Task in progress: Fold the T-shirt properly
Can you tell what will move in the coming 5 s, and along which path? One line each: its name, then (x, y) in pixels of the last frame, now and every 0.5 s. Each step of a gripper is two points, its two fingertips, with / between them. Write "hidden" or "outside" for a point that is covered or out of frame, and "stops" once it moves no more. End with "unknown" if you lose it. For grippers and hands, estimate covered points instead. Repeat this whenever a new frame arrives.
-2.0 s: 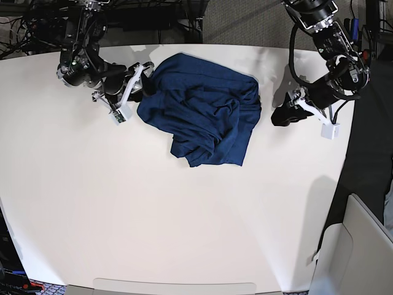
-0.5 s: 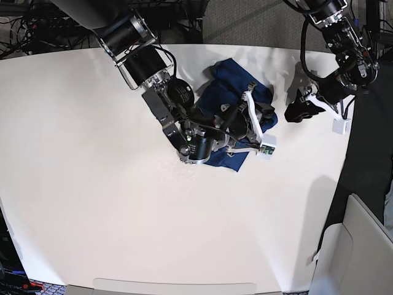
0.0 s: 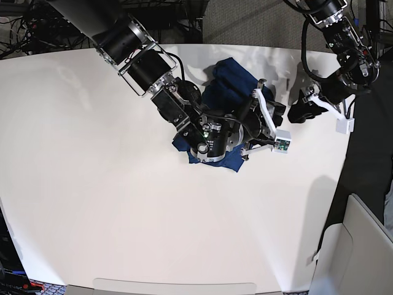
robot's left gripper: (300, 116)/(290, 118) (307, 106)/(297, 109) (266, 124)/(253, 117) (242, 126)/(228, 113) (239, 125)/(233, 119) (272, 141)/(270, 140) (258, 131)/(248, 124) (255, 130)/(240, 118) (253, 132)/(252, 132) (292, 138)/(291, 138) (290, 125)/(289, 124)
robot's right gripper: (278, 105)/(276, 113) (265, 143)/(260, 154) (190, 152)/(184, 162) (177, 155)/(170, 164) (174, 159)/(166, 167) (174, 159)/(166, 167) (172, 158)/(164, 166) (172, 155)/(164, 163) (166, 159)/(158, 166) (167, 160)/(159, 168) (185, 173)/(177, 181)

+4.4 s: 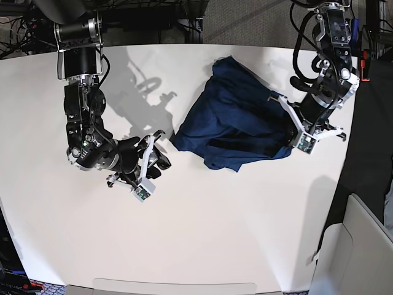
navy blue T-shirt: (233, 117) (233, 117) (234, 116) (234, 115) (236, 117) (238, 119) (227, 122) (209, 126) (202, 128) (198, 129) (188, 133)
robot's left gripper: (288, 144)/(287, 143) (288, 128)/(287, 127) (302, 112)/(301, 111) (302, 113)/(294, 110) (299, 115)/(287, 110) (282, 98)/(271, 91) (265, 101)/(255, 94) (239, 122)/(229, 115) (285, 148)/(274, 143) (297, 128)/(287, 124) (301, 131)/(290, 127)
robot's right gripper: (167, 160)/(159, 167) (179, 172)/(171, 180) (210, 169)/(203, 178) (252, 161)/(243, 176) (251, 134)/(245, 149) (245, 161)/(236, 175) (221, 136)/(212, 150) (182, 131)/(172, 144) (199, 140)/(192, 148) (232, 125)/(227, 132) (216, 125)/(211, 132)

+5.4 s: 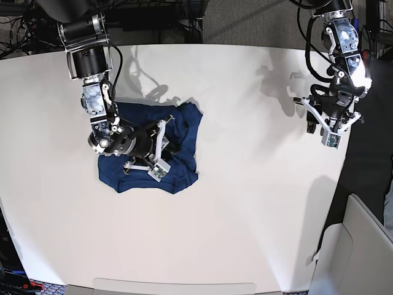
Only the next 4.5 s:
navy blue T-shirt: (149, 146) (133, 142) (117, 138) (107, 135) stops
robot's left gripper: (319, 132)/(308, 129) (323, 126)/(312, 123) (323, 127)/(312, 124) (323, 123)/(312, 119) (332, 83)/(325, 82) (326, 33)/(320, 32) (297, 2)/(291, 2) outside (255, 4)/(251, 5) (236, 5)/(232, 5)
robot's right gripper: (173, 143)/(168, 149) (130, 149)/(125, 154) (133, 135)/(127, 141) (155, 125)/(149, 132) (110, 89)/(102, 94) (72, 22)/(64, 25) outside outside (150, 8)/(144, 8) (156, 19)/(149, 19)

